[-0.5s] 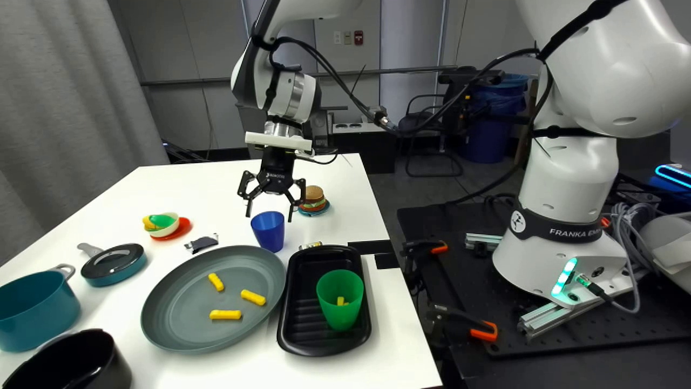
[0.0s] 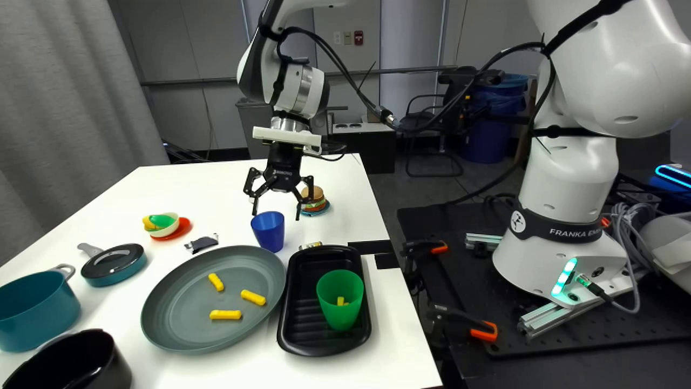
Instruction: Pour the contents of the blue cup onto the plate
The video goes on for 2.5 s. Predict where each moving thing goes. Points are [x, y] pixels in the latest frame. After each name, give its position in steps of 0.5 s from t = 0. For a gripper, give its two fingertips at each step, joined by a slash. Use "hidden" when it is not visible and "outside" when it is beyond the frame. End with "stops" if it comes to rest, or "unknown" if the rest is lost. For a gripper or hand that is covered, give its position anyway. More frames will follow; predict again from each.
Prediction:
gripper: [298, 220]/[259, 216] [310, 226]/[270, 227] [332, 222]/[296, 233] [342, 197]/[313, 216] [341, 165]/[319, 187] [331, 149]/[314, 172]

